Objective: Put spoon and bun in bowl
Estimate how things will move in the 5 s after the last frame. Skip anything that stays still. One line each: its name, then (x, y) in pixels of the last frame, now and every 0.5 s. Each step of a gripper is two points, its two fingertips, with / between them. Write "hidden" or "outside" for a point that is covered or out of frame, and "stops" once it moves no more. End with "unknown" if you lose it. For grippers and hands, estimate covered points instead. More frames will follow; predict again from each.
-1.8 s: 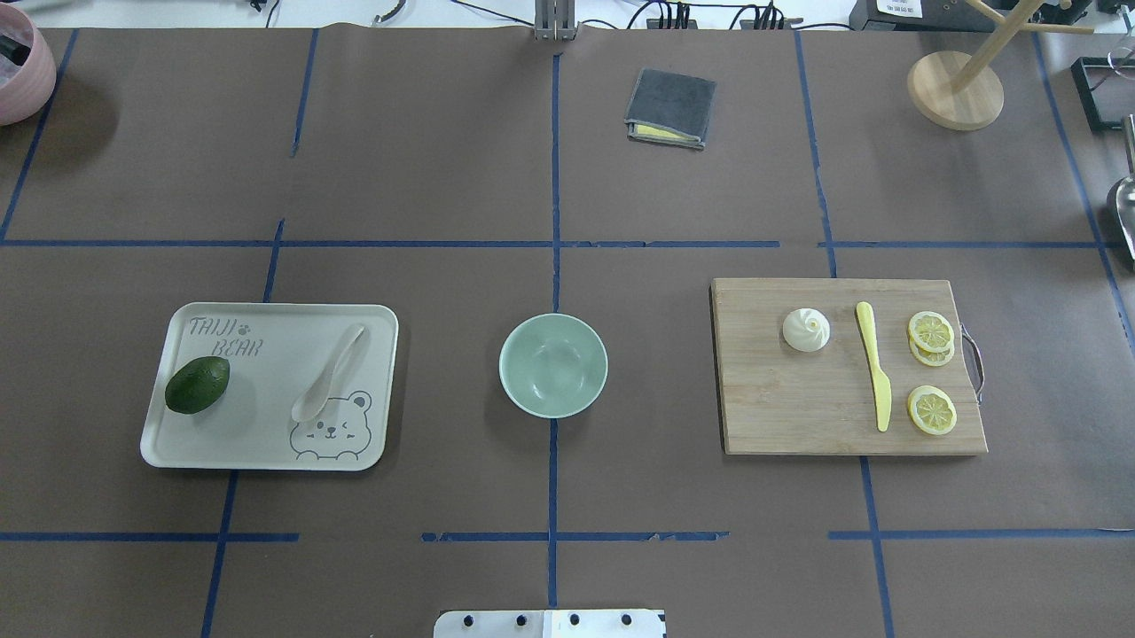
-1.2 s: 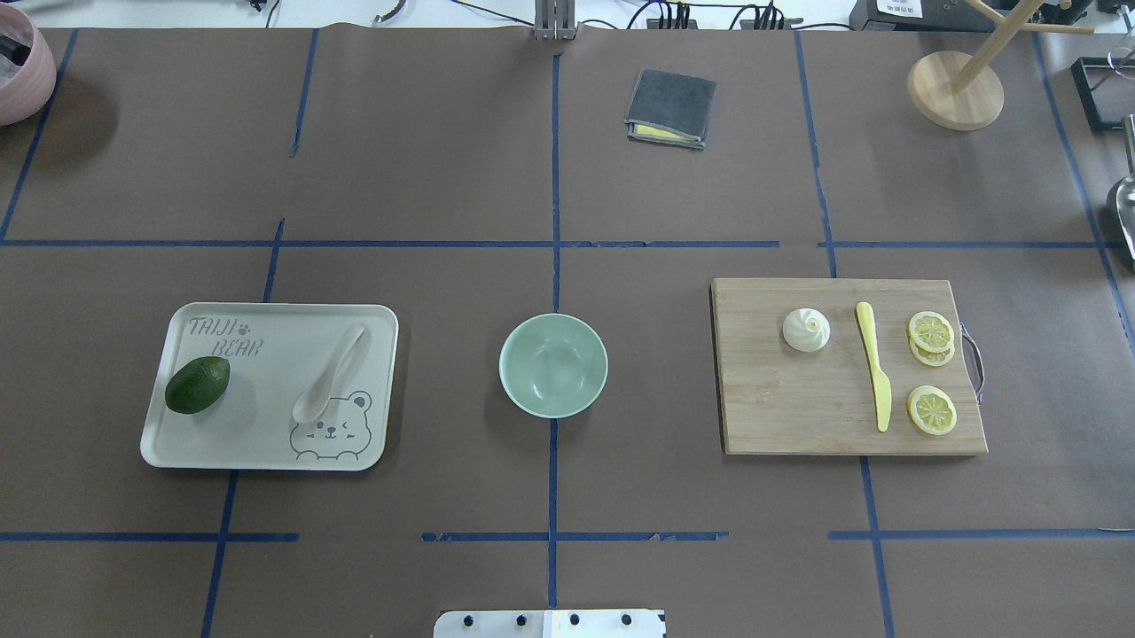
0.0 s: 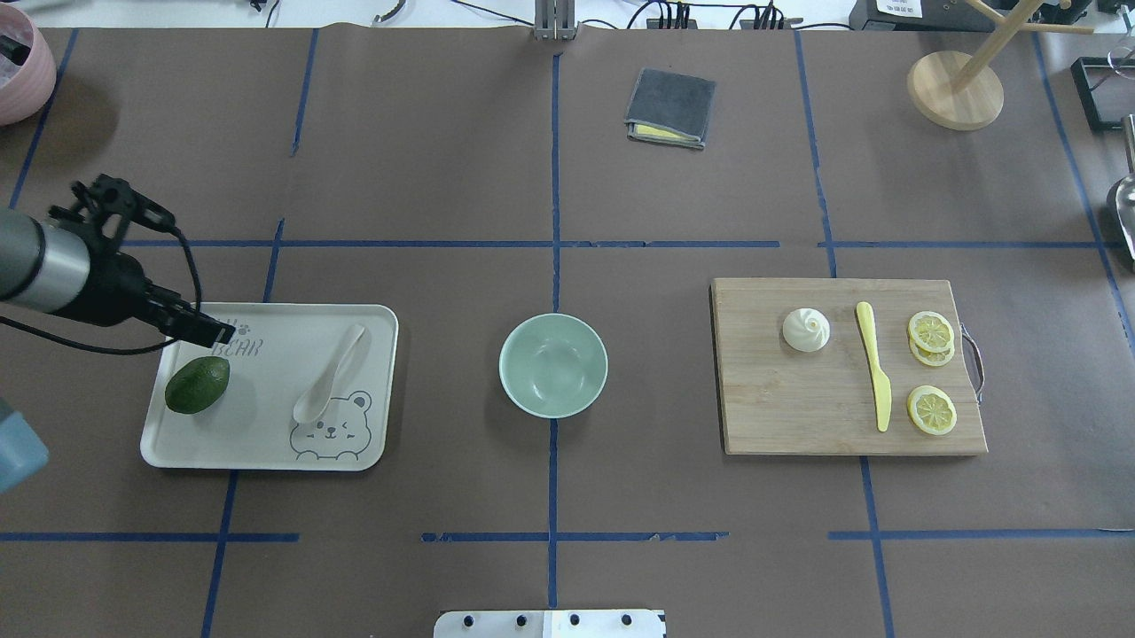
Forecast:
white ceramic spoon: (328, 374) (328, 374) (328, 374) (328, 374) (328, 374) (329, 374) (384, 365) (439, 357) (494, 349) (548, 343) (557, 349)
robot's left gripper: (216, 316)/(269, 347) (278, 335)/(327, 364) (300, 338)/(344, 365) (312, 346)/(348, 368) (324, 355)/(347, 370) (327, 359)/(346, 371) (338, 369)/(348, 374) (427, 346)/(439, 348) (530, 325)/(543, 325) (549, 319)/(563, 319) (528, 320)/(567, 320)
robot's right gripper: outside outside outside outside outside outside outside outside outside outside (1087, 258)/outside

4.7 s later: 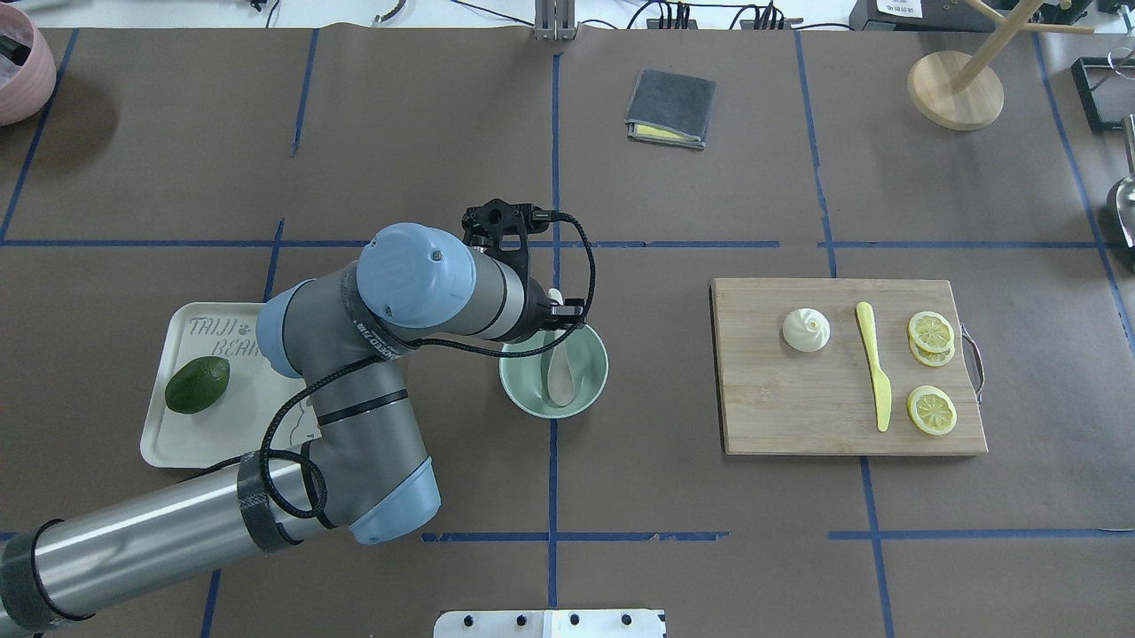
white steamed bun: (805, 330) (805, 330) (805, 330) (805, 330) (805, 330) (805, 330) (805, 330) (799, 330) (731, 328) (663, 326) (580, 367)
robot's left gripper: (543, 322)/(568, 321) (500, 313)/(538, 317) (427, 297)/(465, 305) (421, 295)/(460, 304) (419, 296)/(460, 304) (414, 297)/(455, 306) (413, 297)/(455, 306) (414, 297)/(455, 306) (391, 302)/(434, 311) (371, 300)/(414, 310) (366, 298)/(409, 308)
robot's right gripper: (1130, 258)/outside (1037, 258)/(1088, 255) (864, 292)/(925, 291) (805, 320)/(867, 317) (784, 313)/(845, 313) (782, 323)/(843, 323) (781, 330)/(838, 330) (788, 330)/(809, 330) (741, 312)/(750, 313) (625, 330)/(633, 333) (558, 365)/(572, 370)

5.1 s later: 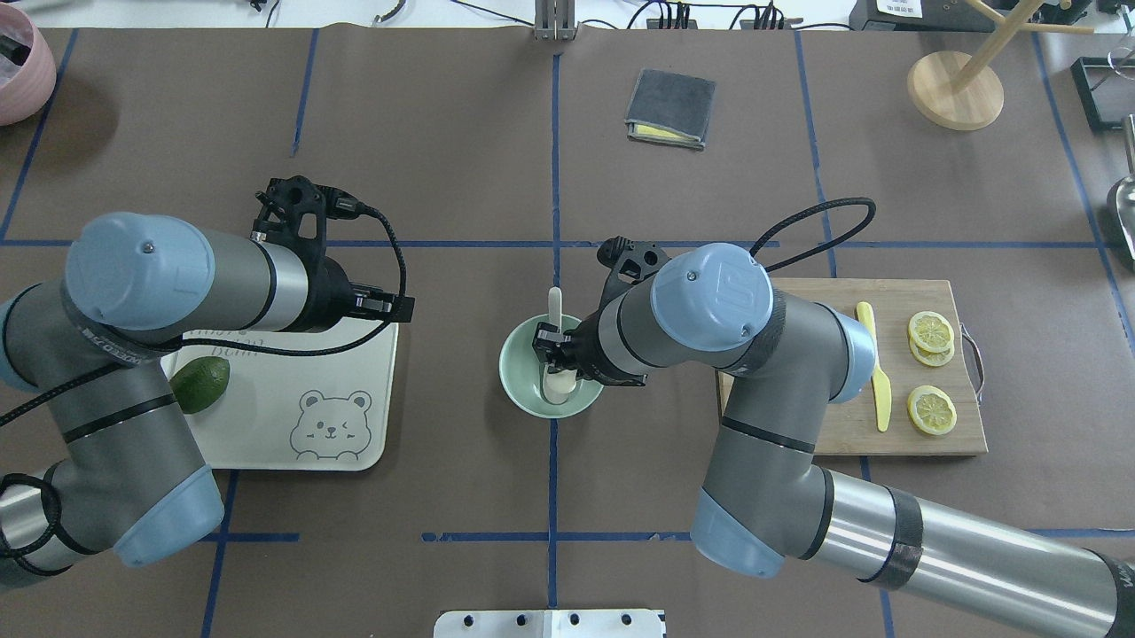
white steamed bun: (560, 378) (556, 381) (533, 381) (527, 372) stops
robot's left gripper: (366, 298)/(409, 307) (366, 297)/(410, 307) (357, 301)/(401, 310) (291, 283)/(335, 298) (116, 233)/(161, 256) outside outside outside outside outside outside
robot's right gripper: (554, 367)/(569, 373) (542, 365)/(577, 378) (536, 362)/(585, 379) (602, 336)/(666, 361) (791, 277)/(853, 293) (998, 258)/(1061, 258) (1119, 254)/outside outside outside outside outside

